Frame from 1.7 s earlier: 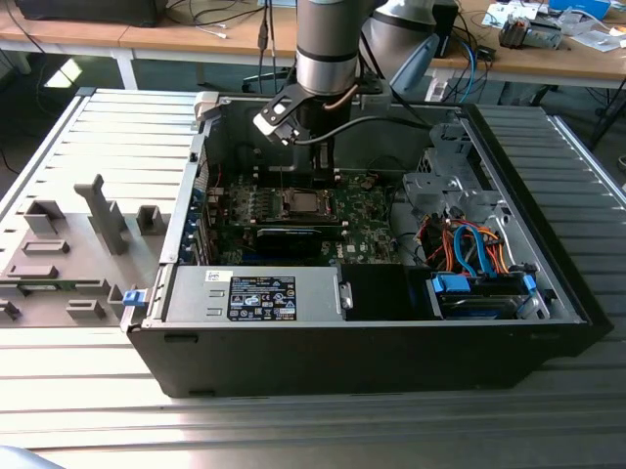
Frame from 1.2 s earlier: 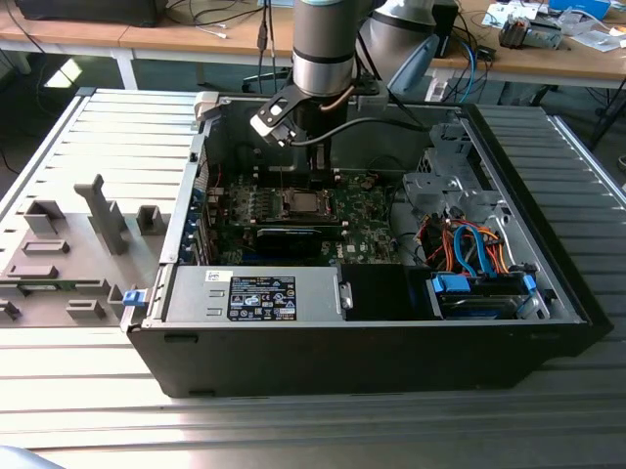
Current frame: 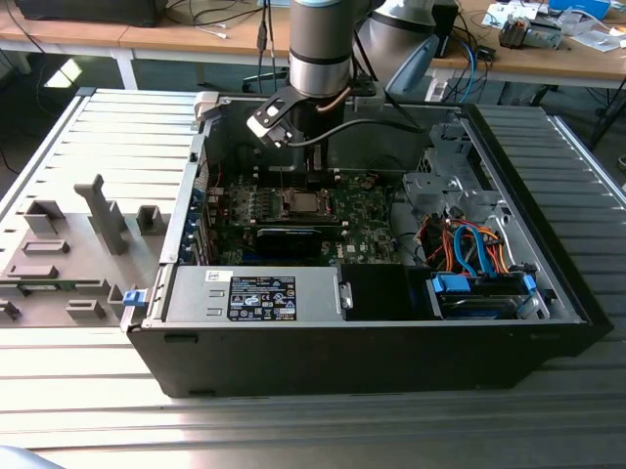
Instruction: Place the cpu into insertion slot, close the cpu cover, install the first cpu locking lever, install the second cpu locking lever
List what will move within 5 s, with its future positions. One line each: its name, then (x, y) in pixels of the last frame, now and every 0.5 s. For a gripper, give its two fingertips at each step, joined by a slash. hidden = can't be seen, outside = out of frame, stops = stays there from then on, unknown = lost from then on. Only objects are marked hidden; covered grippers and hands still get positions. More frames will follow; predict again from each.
gripper: (313, 190)/(313, 189) (313, 190)/(313, 190) (311, 190)/(311, 190) (310, 190)/(310, 190) (309, 190)/(309, 190) (307, 190)/(307, 190) (306, 191)/(306, 191) (304, 192)/(304, 192) (302, 195)/(302, 195) (300, 197)/(300, 197) (299, 199)/(299, 199)

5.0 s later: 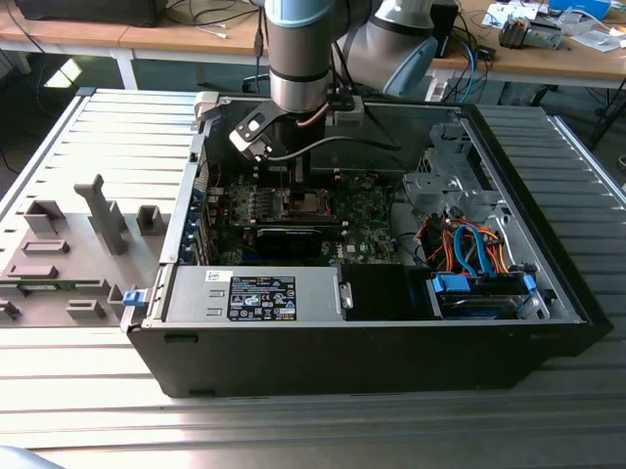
gripper: (299, 199)/(299, 199) (298, 202)/(298, 201) (298, 204)/(298, 203) (298, 203)/(298, 203) (302, 201)/(302, 201) (308, 199)/(308, 198) (309, 190)/(309, 190) (309, 183)/(309, 183) stops

